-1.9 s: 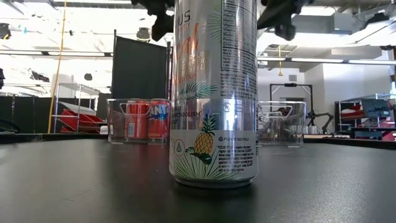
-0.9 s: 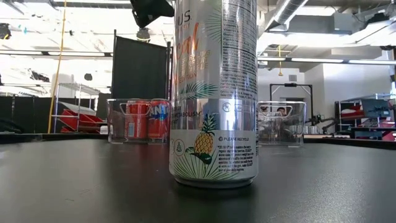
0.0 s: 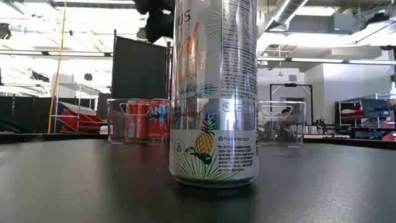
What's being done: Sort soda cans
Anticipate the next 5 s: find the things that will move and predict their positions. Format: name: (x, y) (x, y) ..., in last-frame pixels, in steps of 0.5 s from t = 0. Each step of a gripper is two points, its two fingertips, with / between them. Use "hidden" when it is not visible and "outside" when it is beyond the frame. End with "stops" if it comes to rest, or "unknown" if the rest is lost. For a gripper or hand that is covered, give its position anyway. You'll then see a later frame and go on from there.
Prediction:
robot's left gripper: (192, 37)/(194, 20) (197, 44)/(201, 26) (220, 4)/outside (200, 33)/(204, 10) (195, 41)/(197, 22) (181, 53)/(183, 36) (176, 57)/(178, 41) (174, 56)/(175, 39) (160, 59)/(160, 42) (155, 58)/(155, 40) (155, 58)/(155, 39)

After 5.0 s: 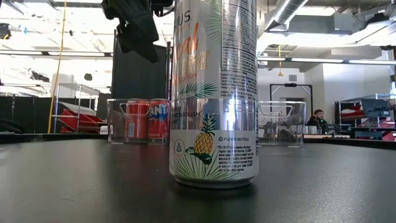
robot's left gripper: (155, 58)/(155, 39) (155, 44)/(154, 24) (150, 28)/(155, 13) (100, 26)/(107, 15) (91, 31)/(100, 21) (88, 32)/(99, 22) (91, 26)/(102, 15) (69, 19)/(75, 6) outside outside outside
robot's right gripper: outside outside (245, 24)/(257, 31) (221, 72)/(230, 72) (215, 104)/(220, 102) (209, 110)/(214, 108) (208, 103)/(215, 104) (216, 56)/(225, 62) (236, 19)/(245, 36) outside/(265, 11) outside/(264, 5)

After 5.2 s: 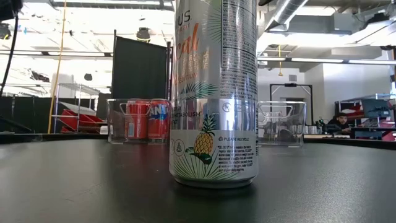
slim silver can: hidden hidden hidden hidden (142, 37) (175, 9) (179, 5) (175, 8) (174, 9) (174, 9) hidden
robot's left gripper: outside outside outside outside (108, 24)/(106, 3) (184, 15)/outside (180, 14)/outside (176, 12)/outside (172, 14)/outside (173, 11)/outside outside
robot's right gripper: outside/(263, 5) outside/(262, 5) outside/(258, 13) outside/(261, 12) outside/(280, 21) outside outside/(198, 17) outside/(191, 14) (189, 3)/(190, 8) outside/(188, 10) outside/(185, 3)

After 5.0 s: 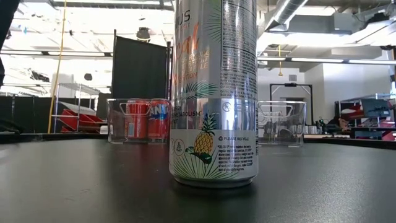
robot's left gripper: outside outside outside outside outside outside outside outside outside (199, 5)/outside (199, 5)/outside
robot's right gripper: outside/(185, 3) outside/(183, 1) outside outside outside outside outside outside outside outside outside

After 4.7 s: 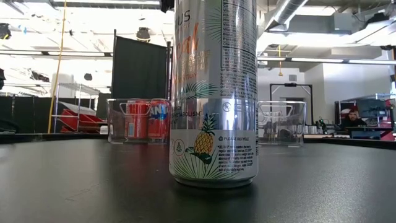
robot's left gripper: (199, 6)/outside (199, 3)/outside (192, 6)/outside (152, 10)/outside (151, 13)/(159, 5) (159, 43)/(166, 39) (176, 68)/(183, 65) (209, 79)/(214, 73) (215, 93)/(219, 88) (217, 107)/(222, 104) (212, 106)/(218, 106)
robot's right gripper: outside outside outside (227, 28)/(235, 35) (241, 76)/(251, 80) (235, 99)/(244, 102) (233, 91)/(245, 95) (255, 52)/(266, 61) (270, 46)/(281, 60) stops

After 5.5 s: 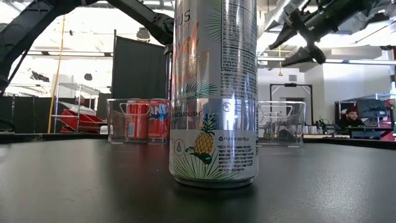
silver can with yellow band: hidden hidden hidden hidden hidden hidden hidden hidden (348, 48) (320, 70) (292, 92)
robot's left gripper: (208, 103)/(216, 104) (209, 102)/(218, 101) (203, 57)/(212, 50) (173, 42)/(181, 32) (158, 41)/(166, 27) (157, 42)/(164, 27) (156, 40)/(159, 28) (145, 58)/(149, 50) (133, 66)/(138, 59) (126, 63)/(130, 54) (122, 49)/(128, 41)
robot's right gripper: (270, 48)/(282, 65) (280, 51)/(293, 71) (302, 8)/(312, 37) outside outside outside outside outside (347, 15)/(359, 26) (298, 41)/(309, 45) (279, 76)/(288, 76)

